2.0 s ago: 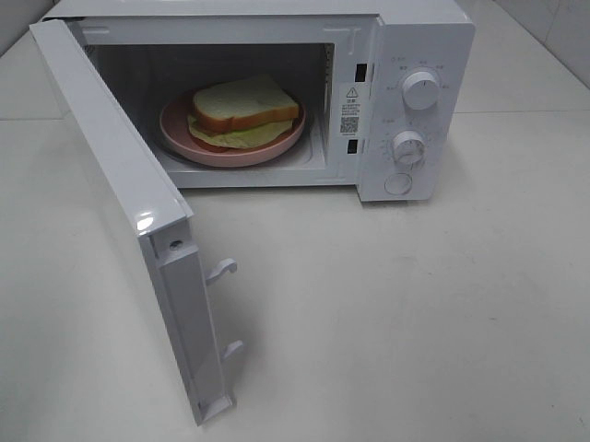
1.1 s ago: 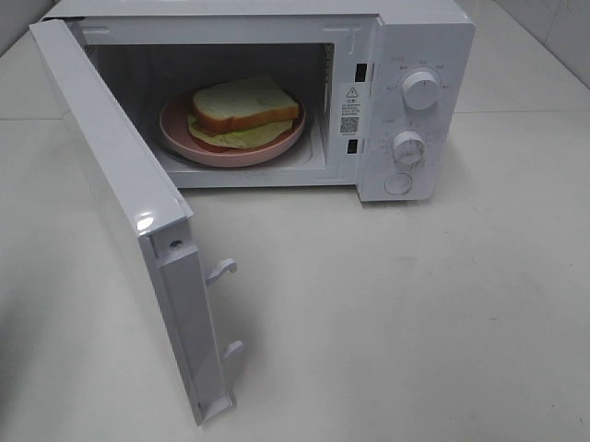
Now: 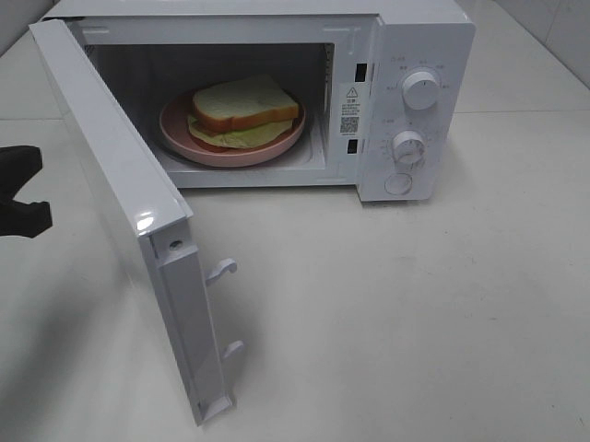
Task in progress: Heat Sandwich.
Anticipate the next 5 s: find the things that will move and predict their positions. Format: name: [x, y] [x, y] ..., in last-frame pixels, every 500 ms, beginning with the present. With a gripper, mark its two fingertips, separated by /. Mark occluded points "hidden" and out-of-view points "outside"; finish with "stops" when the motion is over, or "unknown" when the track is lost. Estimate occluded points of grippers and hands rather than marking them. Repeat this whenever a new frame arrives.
white microwave door: [132, 206] [174, 184] [192, 164] [204, 144] [215, 124] [218, 116] stops
left gripper: [39, 155]/[41, 162] [124, 157]/[126, 164] [180, 139]/[182, 145] [229, 116]/[231, 122] [278, 93]/[281, 99] [317, 90]/[321, 95] [349, 85]/[353, 89] [350, 86]/[354, 90] [351, 86]/[355, 90] [333, 113]/[337, 118] [314, 141]/[319, 146]

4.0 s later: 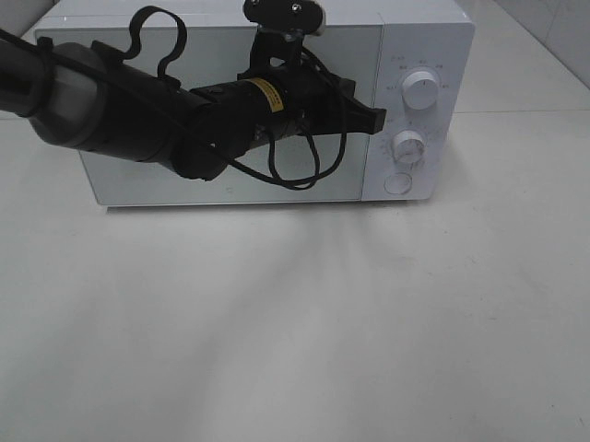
left gripper: [351, 86]/[355, 90] [333, 113]/[337, 118] [314, 141]/[319, 146] [293, 186]/[298, 191] [175, 205]/[179, 212] outside outside outside outside outside outside

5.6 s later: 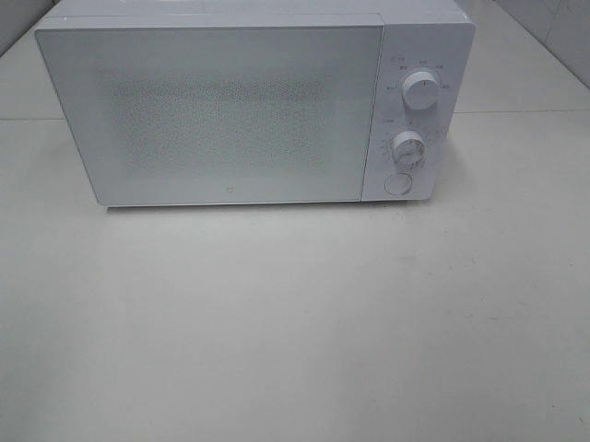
right gripper: outside outside outside outside outside outside outside [500, 94]/[507, 85] [462, 128]/[488, 124] [425, 163]/[469, 163] [407, 183]/[465, 186]

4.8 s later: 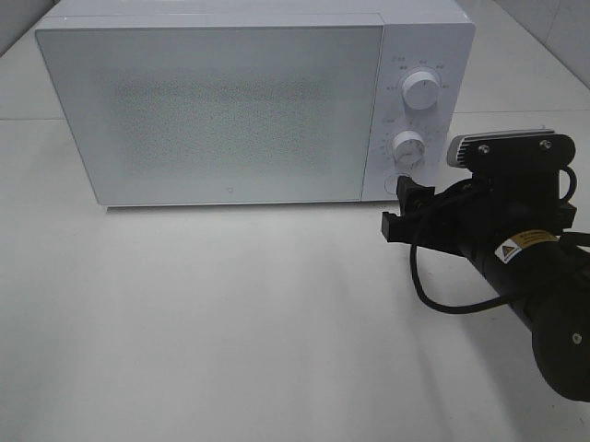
right gripper: [402, 183]/[458, 186] [407, 178]/[462, 181] [397, 156]/[447, 159] [387, 143]/[436, 145] [383, 141]/[432, 144] [386, 142]/[428, 144] [392, 143]/[423, 146] [394, 139]/[422, 151] [398, 135]/[419, 156] [405, 132]/[413, 159] [411, 131]/[409, 160]

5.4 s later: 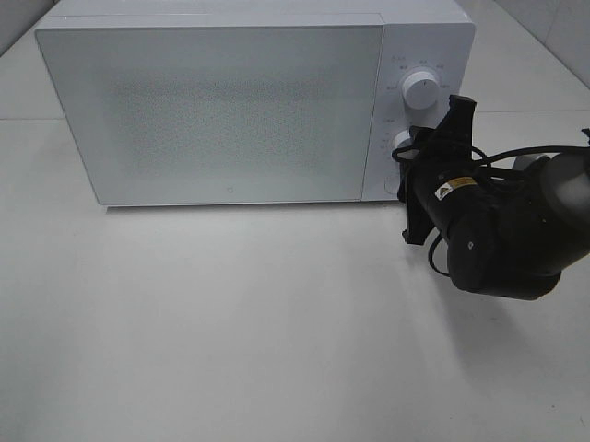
right gripper: [415, 131]/[407, 160] [415, 131]/[407, 160] [417, 129]/[407, 165] [426, 122]/[408, 178] [420, 130]/[405, 188] [444, 143]/[433, 206] [439, 167]/[446, 234] [425, 210]/[435, 244] [410, 255]/[418, 248] outside outside

